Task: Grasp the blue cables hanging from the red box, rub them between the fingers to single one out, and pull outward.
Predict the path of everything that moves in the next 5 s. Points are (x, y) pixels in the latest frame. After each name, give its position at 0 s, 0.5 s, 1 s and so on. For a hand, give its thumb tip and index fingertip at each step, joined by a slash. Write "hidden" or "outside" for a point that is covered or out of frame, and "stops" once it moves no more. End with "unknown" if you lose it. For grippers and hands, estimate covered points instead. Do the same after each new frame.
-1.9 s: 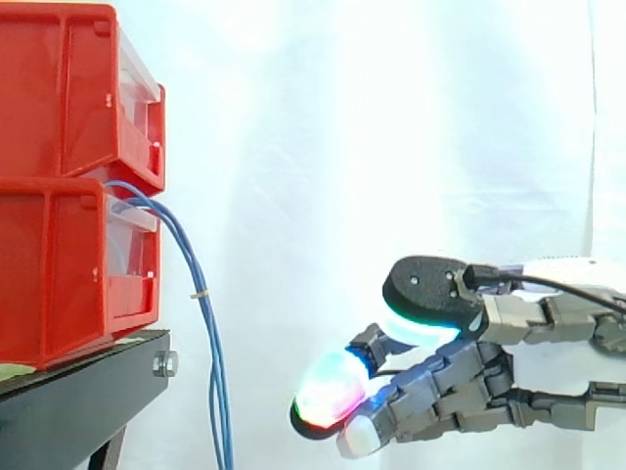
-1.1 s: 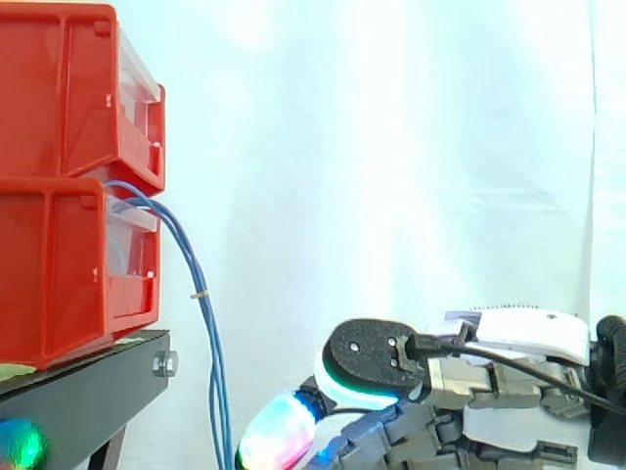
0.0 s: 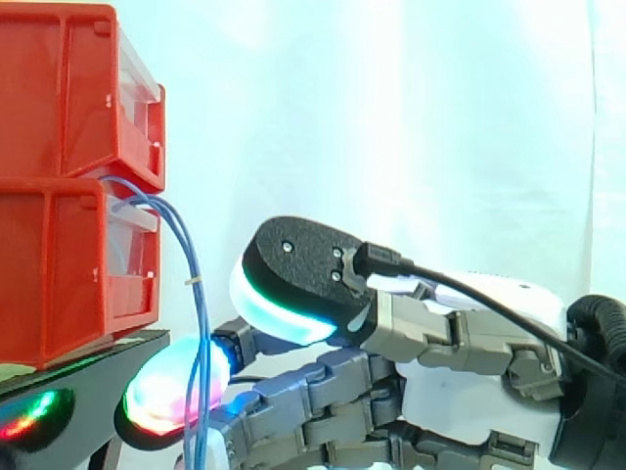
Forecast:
blue cable bundle: (199, 294) (199, 293) (218, 288) (238, 284) (239, 287) (238, 288) (238, 285) (235, 286) (234, 287) (236, 287) (246, 287)
five-fingered robot hand: (238, 283)/(136, 399) (234, 257)/(146, 388) (243, 214)/(153, 337) (252, 171)/(160, 285) (251, 189)/(164, 304) (241, 214)/(159, 316) (219, 224)/(143, 291) (215, 237)/(143, 313) (213, 240)/(145, 331) (220, 248)/(160, 342) (241, 256)/(191, 350)

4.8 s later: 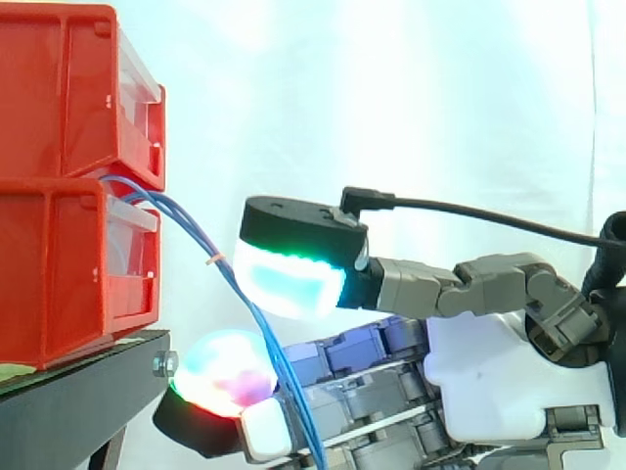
blue cable bundle: (240, 290) (256, 283) (270, 277) (274, 271) (287, 256) (291, 245) (291, 238) (293, 238) (280, 233) (287, 239) (295, 246)
five-fingered robot hand: (240, 268)/(186, 365) (243, 237)/(199, 327) (245, 211)/(208, 293) (240, 206)/(200, 277) (239, 187)/(198, 244) (237, 164)/(195, 219) (235, 138)/(191, 198) (234, 152)/(194, 200) (237, 148)/(194, 182) (241, 141)/(195, 197) (245, 134)/(195, 211)

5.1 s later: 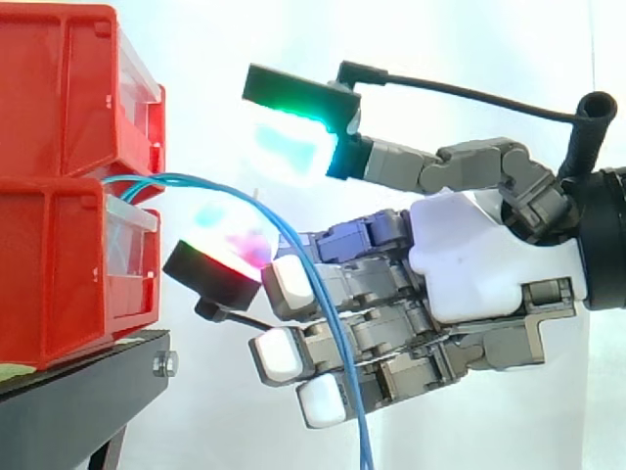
blue cable bundle: (296, 247) (298, 251) (313, 244) (317, 252) (321, 260) (328, 261) (341, 253) (355, 245) (358, 247) (355, 248) (353, 235)
five-fingered robot hand: (246, 132)/(196, 214) (245, 177)/(203, 211) (243, 142)/(206, 205) (251, 169)/(215, 203) (260, 197)/(224, 201) (269, 209)/(235, 203) (279, 196)/(247, 210) (289, 184)/(259, 217) (298, 194)/(262, 222) (299, 198)/(261, 223) (289, 168)/(265, 219)

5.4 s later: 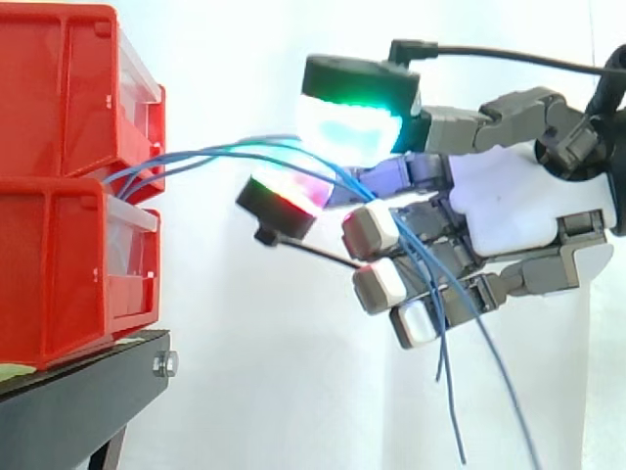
blue cable bundle: (366, 199) (375, 185) (373, 180) (371, 176) (375, 174) (376, 170) (376, 171) (375, 173) (375, 175) stops
five-fingered robot hand: (303, 124)/(271, 154) (319, 123)/(285, 132) (323, 129)/(291, 123) (319, 116)/(282, 117) (313, 95)/(275, 123) (310, 78)/(287, 135) (306, 72)/(288, 137) (305, 89)/(290, 145) (305, 106)/(292, 153) (304, 116)/(294, 158) (303, 119)/(296, 163)

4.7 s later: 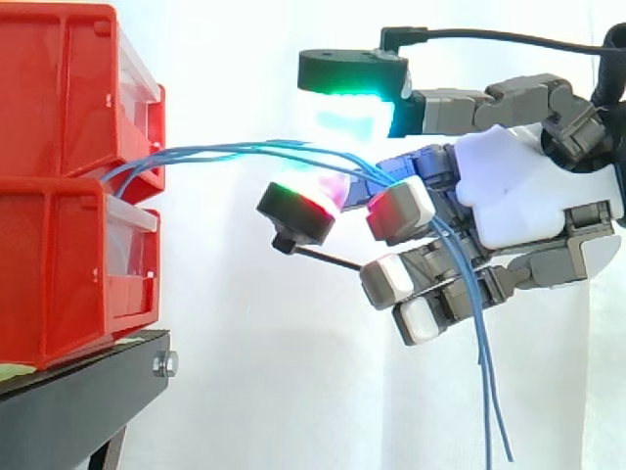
blue cable bundle: (379, 177) (375, 178) (372, 184) (349, 209) (313, 247) (277, 285) (264, 300) (252, 301) (258, 301) (246, 301) (248, 301)
five-fingered robot hand: (304, 117)/(294, 160) (302, 119)/(296, 164) (304, 128)/(298, 170) (313, 169)/(307, 210) (327, 233)/(321, 272) (342, 296)/(335, 334) (347, 323)/(339, 360) stops

